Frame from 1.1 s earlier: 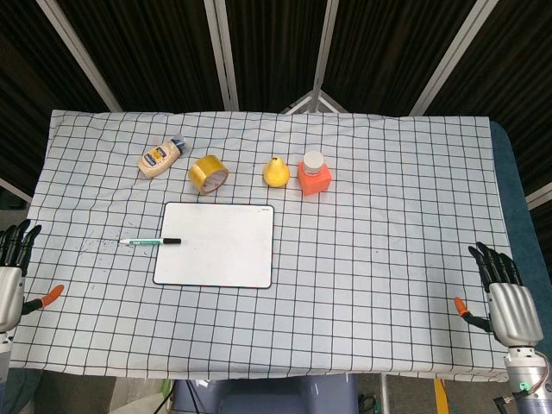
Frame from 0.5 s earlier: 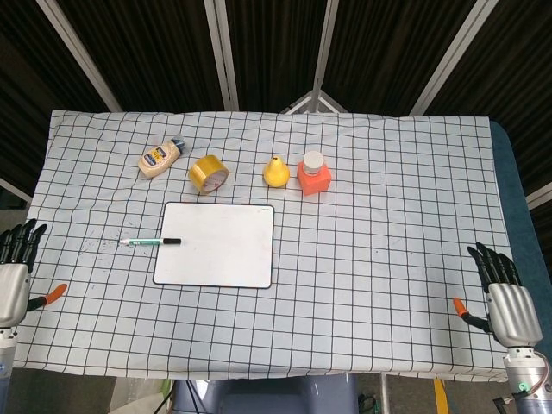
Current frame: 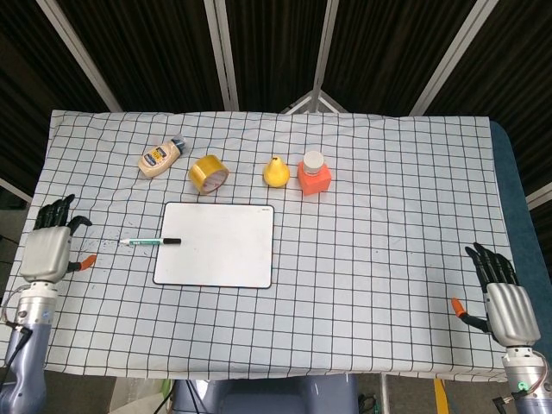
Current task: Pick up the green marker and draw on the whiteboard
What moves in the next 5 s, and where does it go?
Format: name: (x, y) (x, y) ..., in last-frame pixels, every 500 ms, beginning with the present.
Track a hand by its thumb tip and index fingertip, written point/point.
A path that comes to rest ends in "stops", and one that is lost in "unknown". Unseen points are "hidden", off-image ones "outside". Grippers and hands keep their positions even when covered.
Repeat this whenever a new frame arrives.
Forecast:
green marker with black cap: (150, 241) (150, 241) (150, 241) (150, 242) (159, 238) (188, 231) (228, 231) (241, 241) (241, 241) (224, 230) (203, 208)
left robot hand: (96, 256)/(91, 224) (130, 245)/(130, 226) (151, 245)/(151, 230) (154, 246)/(154, 236) (164, 242)/(164, 234) (193, 236)/(193, 227) (232, 236)/(232, 229) (246, 245)/(246, 237) (245, 246)/(245, 238) (228, 235)/(228, 227) (207, 212)/(206, 204)

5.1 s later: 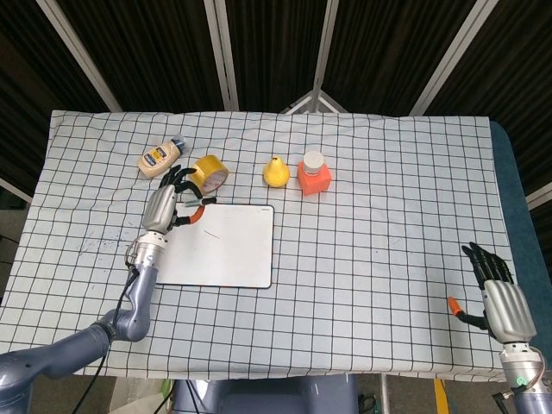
green marker with black cap: (198, 203) (226, 222) (238, 231) (241, 234) (236, 238) (226, 243) (216, 241) (203, 230) (208, 229) (185, 229) (151, 238)
left robot hand: (203, 207)/(201, 198) (230, 226)/(229, 218) (242, 235)/(241, 227) (245, 238)/(244, 230) (240, 242)/(239, 234) (231, 248)/(230, 240) (219, 246)/(218, 237) (207, 234)/(206, 226) (211, 233)/(211, 225) (188, 233)/(189, 225) (149, 243)/(151, 226)

